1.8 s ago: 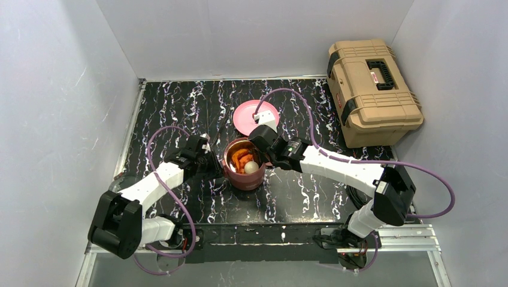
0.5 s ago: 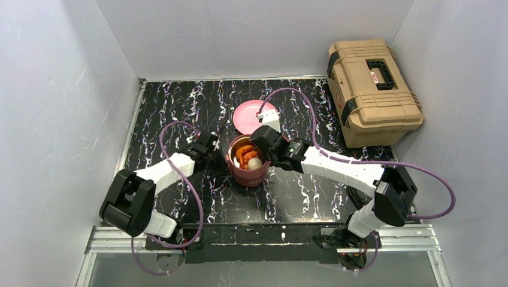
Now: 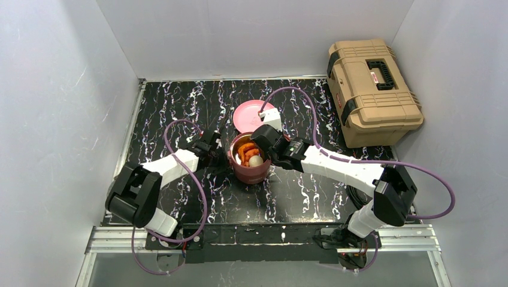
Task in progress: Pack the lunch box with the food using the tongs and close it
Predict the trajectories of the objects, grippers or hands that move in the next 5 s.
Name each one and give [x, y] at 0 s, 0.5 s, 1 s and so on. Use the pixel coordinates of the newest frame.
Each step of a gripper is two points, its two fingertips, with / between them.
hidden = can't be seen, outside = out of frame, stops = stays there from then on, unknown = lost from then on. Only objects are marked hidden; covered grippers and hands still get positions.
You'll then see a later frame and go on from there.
robot's left gripper: [229, 172]/[232, 171] [231, 169]/[233, 169] [225, 164]/[229, 164] [226, 165]/[230, 164] [230, 163]/[232, 163] [222, 161]/[229, 161] [202, 156]/[216, 155] [203, 140]/[219, 142] [244, 146]/[257, 152] [260, 153]/[269, 157] [263, 157]/[271, 160]
robot's right gripper: [267, 148]/[271, 147] [269, 147]/[273, 146] [269, 146]/[274, 145] [270, 147]/[274, 146] [270, 147]/[274, 146] [270, 147]/[274, 146] [267, 149]/[272, 147] [273, 146]/[286, 142] [295, 151]/[305, 149] [285, 153]/[293, 152] [279, 159]/[284, 158]

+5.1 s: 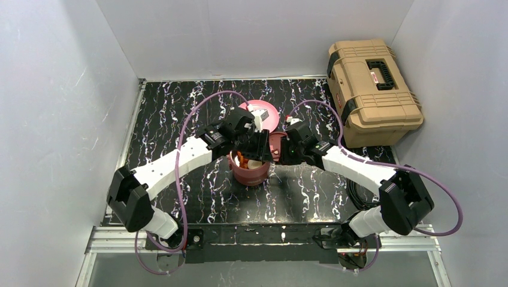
maroon inner lid: [279, 147] [279, 147] [279, 147] [279, 147] [279, 147] [279, 147] [279, 147] [279, 147] [280, 146] [282, 146] [295, 136]
robot's left gripper: [264, 157]/[271, 160] [265, 159]/[271, 161] [265, 159]/[271, 161] [265, 159]/[271, 161] [264, 160]/[270, 162] [254, 152]/[272, 159] [207, 126]/[232, 132] [175, 144]/[201, 144] stops
robot's right gripper: [279, 160]/[284, 160] [283, 150]/[289, 149] [277, 158]/[280, 158] [276, 164]/[279, 164] [275, 163]/[277, 163] [278, 160]/[281, 160] [292, 154]/[298, 153] [297, 153]/[304, 153] [292, 141]/[299, 141] [294, 142]/[294, 142] [316, 135]/[316, 135]

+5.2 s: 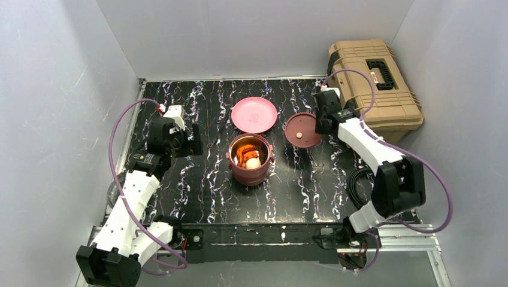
maroon inner lid: [303, 130] [295, 116] [271, 128] [252, 139] [250, 146] [250, 149] stops
robot's left gripper: [176, 143]/[201, 145] [191, 137]/[213, 140] [207, 142]/[225, 145] [209, 146]/[227, 148] [210, 150]/[230, 151] [214, 155]/[235, 156] [215, 156]/[234, 157] [218, 155]/[233, 157] [226, 151]/[234, 152] [227, 150]/[235, 151] [216, 145]/[233, 147]
robot's right gripper: [322, 130]/[322, 130] [314, 113]/[314, 113] [290, 122]/[290, 122] [271, 133]/[271, 133] [269, 138]/[269, 138] [268, 141]/[268, 141] [268, 143]/[268, 143] [267, 144]/[269, 143] [266, 145]/[269, 143] [265, 145]/[270, 143] [264, 137]/[275, 133]

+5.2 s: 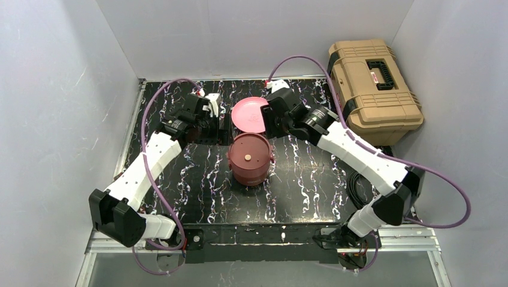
clear lid with red latches: [125, 190] [125, 190] [125, 190] [126, 190] [130, 185] [131, 180] [132, 172] [150, 150] [192, 120] [215, 119] [218, 121]
robot's left gripper: [211, 138]/[231, 142] [162, 147]/[185, 141] [131, 177]/[153, 163] [128, 183]/[142, 175] [134, 187]/[145, 181] [137, 186]/[142, 183] [140, 176]/[142, 175] [154, 139]/[157, 138] [202, 118]/[204, 118] [216, 121]/[217, 122] [220, 124]/[221, 124]
robot's right gripper: [266, 130]/[279, 126] [291, 126]/[306, 123] [302, 129]/[317, 127] [300, 130]/[314, 128] [301, 130]/[316, 127] [301, 129]/[316, 126] [304, 129]/[319, 126] [296, 121]/[314, 120] [269, 118]/[281, 116] [250, 122]/[259, 120] [227, 126]/[236, 124]

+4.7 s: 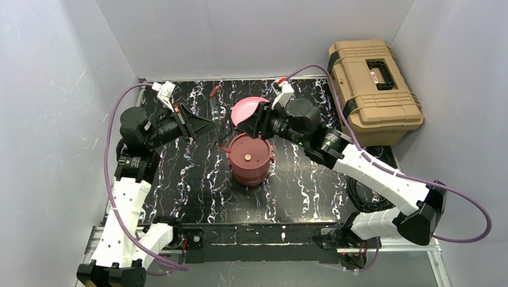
clear lid with red latches: [217, 120] [218, 122] [220, 126] [239, 130] [254, 136] [253, 144] [251, 148] stops
robot's left gripper: [218, 122]/[219, 123] [220, 125]/[221, 125] [221, 128]/[222, 129] [207, 130]/[222, 134] [207, 134]/[223, 133] [201, 140]/[220, 137] [199, 141]/[219, 139] [200, 143]/[219, 141] [199, 144]/[219, 142] [199, 145]/[219, 143] [202, 150]/[218, 148]
robot's right gripper: [238, 124]/[247, 122] [225, 129]/[233, 127] [231, 128]/[231, 128] [261, 119]/[261, 119] [271, 130]/[271, 130] [263, 135]/[263, 135] [258, 141]/[258, 141] [256, 142]/[256, 142] [256, 144]/[257, 141] [257, 146]/[259, 138] [259, 146]/[265, 132]

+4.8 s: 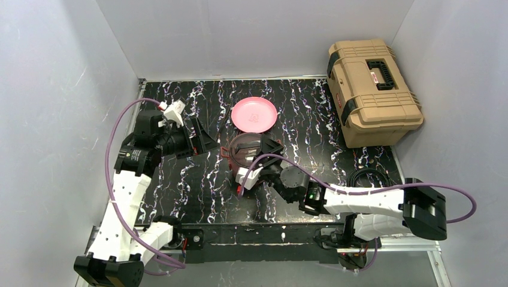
robot's left gripper: [199, 148]/[219, 146] [208, 152]/[220, 150] [213, 153]/[221, 150] [217, 156]/[223, 153] [219, 155]/[225, 153] [222, 155]/[225, 154] [222, 153]/[224, 153] [221, 152]/[222, 151] [221, 151]/[222, 151] [220, 151]/[222, 151] [207, 155]/[221, 152]
robot's right gripper: [257, 148]/[261, 135] [258, 133]/[272, 119] [278, 116]/[294, 108] [282, 129]/[290, 127] [277, 139]/[286, 139] [275, 144]/[281, 144] [276, 144]/[277, 144] [275, 141]/[276, 142] [275, 143]/[277, 143] [276, 143]/[277, 143] [279, 144]/[286, 145]

